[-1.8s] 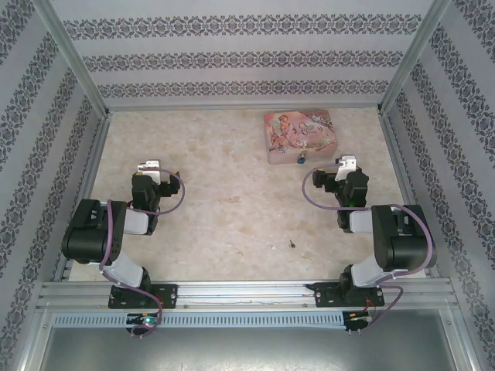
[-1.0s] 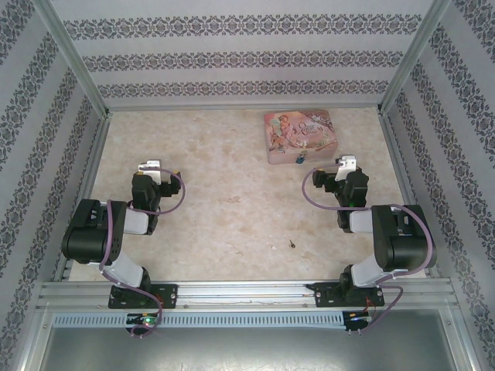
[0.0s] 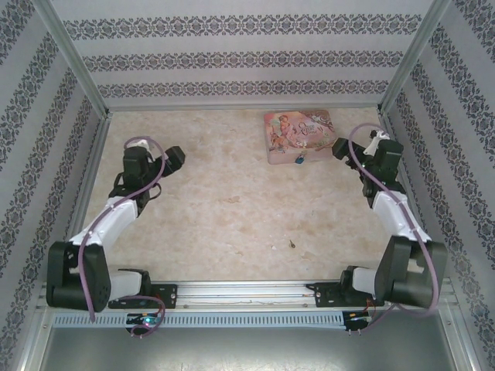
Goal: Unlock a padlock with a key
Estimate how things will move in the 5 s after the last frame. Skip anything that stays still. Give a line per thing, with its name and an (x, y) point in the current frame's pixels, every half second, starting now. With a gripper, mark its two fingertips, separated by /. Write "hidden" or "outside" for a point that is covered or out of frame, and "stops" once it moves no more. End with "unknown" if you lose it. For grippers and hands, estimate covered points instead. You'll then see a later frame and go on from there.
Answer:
pink tin box: (300, 136) (300, 136) (300, 136) (298, 136) (288, 143) (269, 158) (256, 170) (247, 179) (243, 184) stops
small blue padlock: (300, 158) (302, 158) (303, 158) (299, 159) (288, 166) (269, 182) (249, 195) (237, 204) (234, 209) stops
robot's left gripper: (159, 161)/(179, 150) (221, 149)/(239, 139) (257, 145)/(275, 136) (266, 145)/(284, 137) (258, 150)/(276, 142) (237, 166)/(256, 157) (219, 175)/(238, 166) (207, 179)/(227, 169) (192, 173)/(211, 162) (195, 210)/(213, 199) (203, 210)/(220, 198)
robot's right gripper: (338, 142)/(359, 152) (332, 132)/(348, 146) (321, 126)/(337, 139) (314, 128)/(331, 140) (304, 138)/(322, 147) (283, 159)/(302, 165) (264, 183)/(285, 186) (251, 200)/(273, 201) (264, 199)/(289, 198) (291, 235)/(304, 235) (290, 244)/(299, 244)

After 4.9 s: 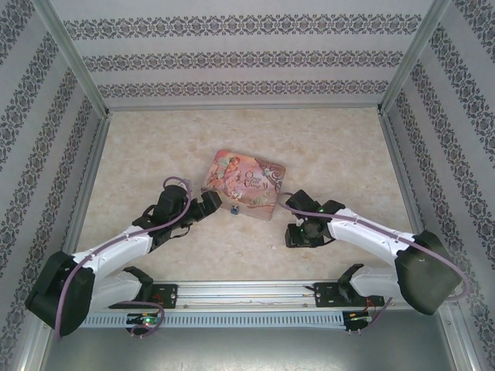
small metal key: hidden hidden hidden hidden hidden (261, 195) (250, 195) (245, 196) (244, 195) (242, 193) (234, 186)
robot's left gripper: (202, 210)/(220, 198) (205, 211)/(222, 199) (205, 209)/(223, 197) (201, 198)/(220, 188) (212, 174)/(227, 167) (228, 177)/(240, 174) (238, 183)/(247, 186) (244, 184)/(249, 188) (247, 186)/(249, 187) (248, 185)/(248, 185) (232, 174)/(232, 174)
robot's right gripper: (290, 244)/(300, 243) (289, 248)/(296, 247) (292, 246)/(294, 246) (291, 237)/(291, 237) (273, 200)/(273, 200) (266, 193)/(266, 192) (253, 197)/(253, 196) (247, 198)/(247, 198) (247, 198)/(247, 198) (247, 198)/(247, 196) (252, 190)/(258, 180)

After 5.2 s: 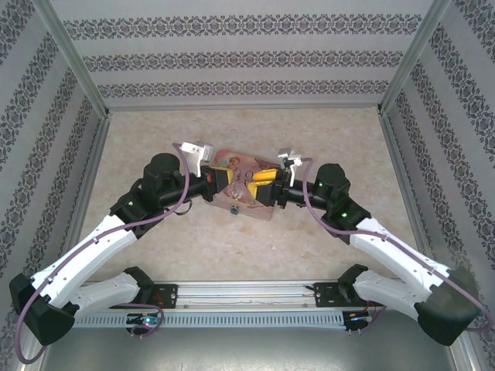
small metal key: (231, 182) (233, 179) (234, 176) (234, 176) (235, 180) (245, 188) (247, 194) (251, 190) (249, 190) stops
robot's left gripper: (231, 172)/(231, 172) (232, 167)/(232, 167) (233, 165)/(233, 165) (233, 164)/(233, 165) (229, 166)/(234, 168) (198, 173)/(218, 177) (198, 205)/(219, 207) (213, 210)/(229, 212) (221, 209)/(235, 211) (218, 206)/(232, 207) (219, 211)/(232, 212)
robot's right gripper: (248, 186)/(253, 178) (237, 188)/(240, 182) (233, 182)/(235, 178) (233, 179)/(233, 179) (236, 181)/(236, 181) (249, 194)/(249, 194) (250, 198)/(250, 198) (252, 193)/(252, 193) (253, 195)/(253, 195) (245, 194)/(245, 194) (245, 194)/(245, 194)

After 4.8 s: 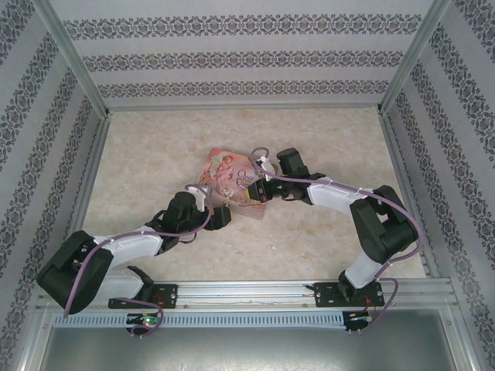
pink tin box: (237, 183) (237, 183) (237, 183) (238, 183) (239, 181) (239, 181) (240, 180) (242, 179) (243, 178) stops
small metal key: (245, 190) (245, 190) (245, 190) (245, 190) (245, 190) (245, 190) (245, 189) (249, 201) (254, 218) (251, 214) (248, 212)
robot's left gripper: (218, 210)/(231, 211) (222, 211)/(234, 212) (223, 210)/(235, 211) (227, 207)/(236, 208) (228, 206)/(236, 206) (228, 205)/(234, 205) (230, 205)/(235, 205) (233, 203)/(238, 203) (234, 204)/(239, 203) (237, 205)/(241, 204) (239, 203)/(243, 201)
robot's right gripper: (245, 194)/(245, 194) (245, 194)/(245, 194) (245, 194)/(245, 194) (245, 194)/(245, 194) (245, 193)/(245, 193) (245, 193)/(245, 192) (244, 193)/(244, 193) (257, 204)/(257, 204) (258, 224)/(258, 224) (253, 222)/(253, 222) (250, 220)/(250, 220)

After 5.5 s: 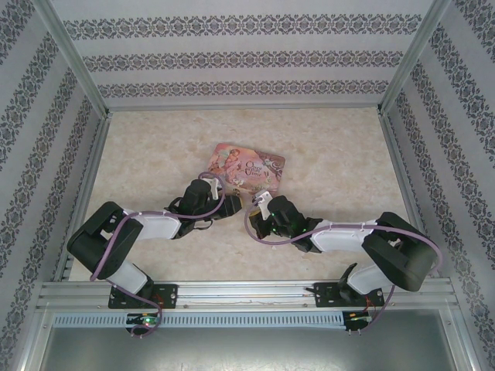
robot's right gripper: (250, 217)/(250, 217) (248, 217)/(248, 216) (245, 215)/(245, 215) (245, 213)/(245, 213) (246, 215)/(246, 215) (247, 215)/(247, 215) (246, 212)/(247, 212) (245, 211)/(245, 211) stops

